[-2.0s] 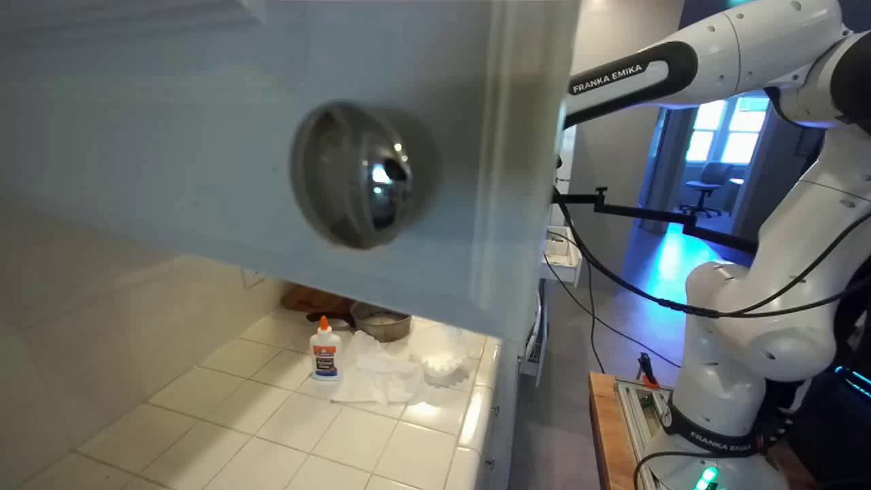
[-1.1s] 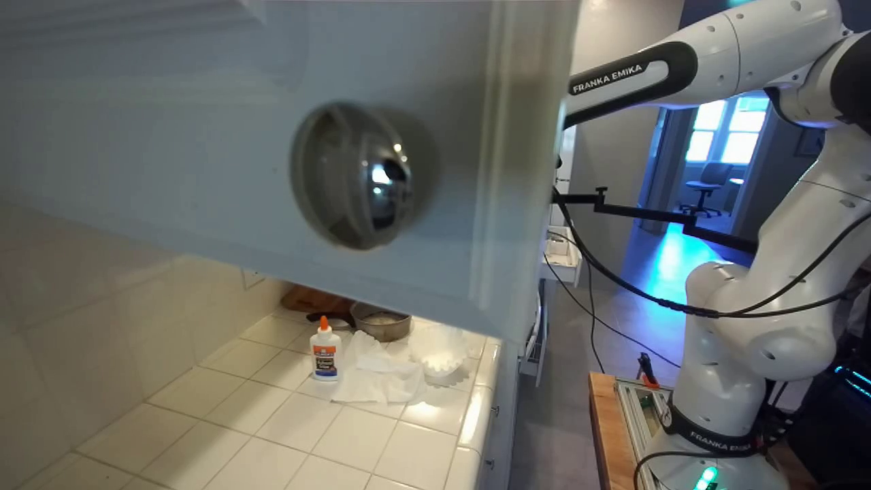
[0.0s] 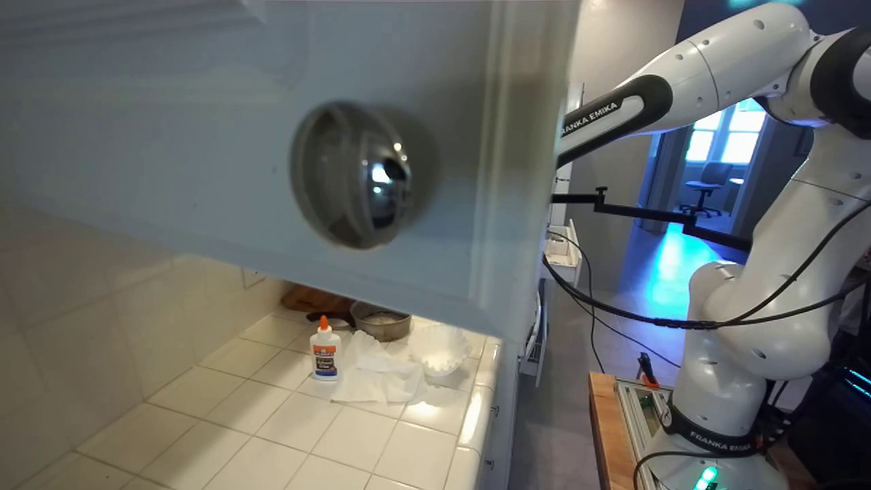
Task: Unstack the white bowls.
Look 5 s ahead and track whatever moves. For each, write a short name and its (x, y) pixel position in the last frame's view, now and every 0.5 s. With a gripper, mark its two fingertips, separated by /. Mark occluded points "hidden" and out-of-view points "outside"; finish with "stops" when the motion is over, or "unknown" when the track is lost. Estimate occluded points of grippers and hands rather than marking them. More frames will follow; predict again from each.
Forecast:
white fluted paper bowl: (440, 348) (440, 348) (440, 348) (440, 348) (440, 348) (440, 348) (438, 346) (433, 341) (427, 334) (418, 326) (410, 317)
gripper: (474, 293)/(456, 306) (480, 298)/(458, 309) (475, 309)/(450, 320) (475, 323)/(447, 334) (471, 333)/(448, 342) (461, 341)/(455, 344) (456, 340)/(456, 340) (449, 327)/(449, 327) (444, 313)/(444, 313) (438, 301)/(438, 301) (432, 295)/(432, 295)

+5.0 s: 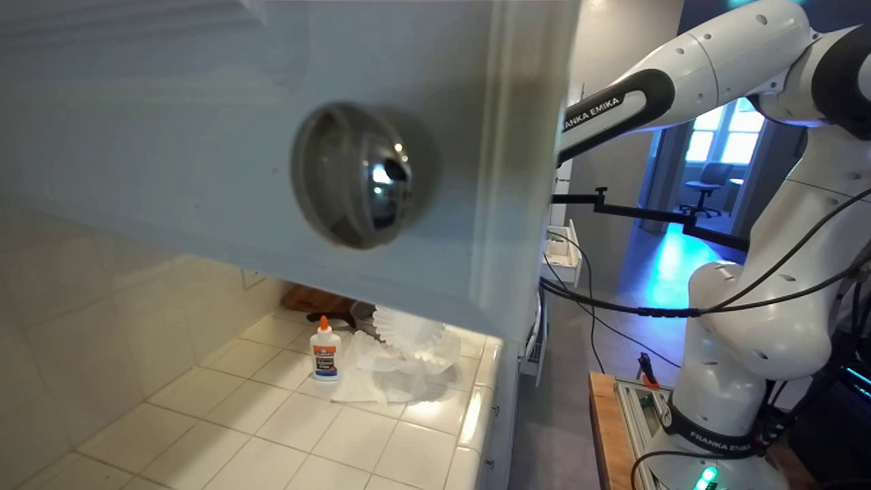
white fluted paper bowl: (410, 317) (418, 336) (427, 355) (428, 358) (426, 376) (407, 397) (407, 417) (405, 424) stops
gripper: (432, 295)/(432, 295) (437, 308)/(437, 308) (444, 324)/(444, 324) (444, 323)/(444, 324) (440, 344)/(440, 345) (418, 363)/(418, 364) (419, 384)/(419, 384) (416, 385)/(416, 386) (415, 380)/(414, 390) (410, 356)/(406, 381) (418, 329)/(408, 357)

